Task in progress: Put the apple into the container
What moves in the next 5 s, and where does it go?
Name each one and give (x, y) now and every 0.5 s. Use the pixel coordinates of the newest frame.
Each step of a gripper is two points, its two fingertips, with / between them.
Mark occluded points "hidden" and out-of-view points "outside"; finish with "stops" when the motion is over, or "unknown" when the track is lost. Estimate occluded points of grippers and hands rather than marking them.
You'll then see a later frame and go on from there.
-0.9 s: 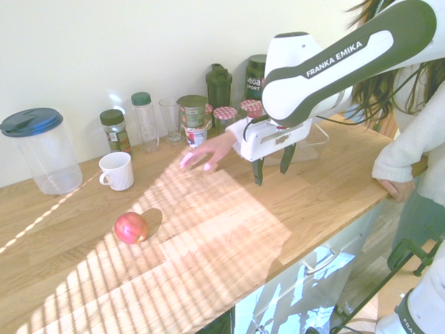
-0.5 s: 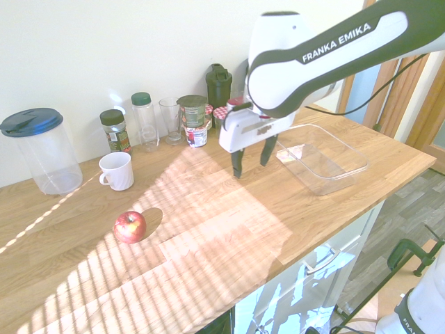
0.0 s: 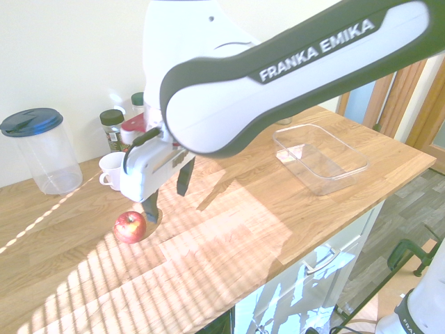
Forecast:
red apple: (130, 228) (130, 228) (130, 228) (130, 227) (131, 225) (171, 150) (255, 130) (312, 129) (312, 144) (311, 152) (308, 152)
robot gripper: (152, 222)/(181, 196) (128, 245)/(153, 214) (115, 241)/(141, 214) (119, 244)/(144, 216) (124, 241)/(145, 217) (160, 164)/(183, 146) (245, 141)/(266, 127) (302, 137)/(322, 126) (302, 151)/(322, 140) (301, 159)/(320, 148) (298, 159)/(318, 149)

